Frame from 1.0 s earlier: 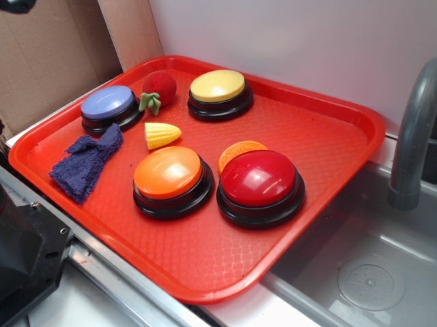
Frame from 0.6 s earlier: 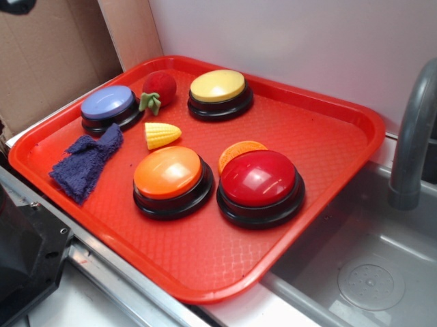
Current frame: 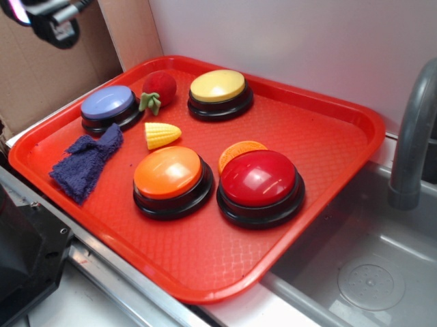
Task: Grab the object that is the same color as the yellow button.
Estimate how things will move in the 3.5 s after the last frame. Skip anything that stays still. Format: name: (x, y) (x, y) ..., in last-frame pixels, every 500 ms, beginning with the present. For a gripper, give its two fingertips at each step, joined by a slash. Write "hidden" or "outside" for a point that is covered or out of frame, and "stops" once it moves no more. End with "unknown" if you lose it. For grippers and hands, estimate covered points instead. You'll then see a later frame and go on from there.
yellow toy corn: (161, 135) (161, 135) (161, 135) (161, 135) (161, 135) (159, 131) (146, 101) (134, 71)
robot's right gripper: (37, 28)/(68, 44) (91, 59)/(119, 76) (130, 90)/(156, 109) (145, 117)/(173, 135) (150, 130)/(178, 146) (151, 139)/(174, 151) (143, 133)/(167, 144) (129, 84)/(153, 94)

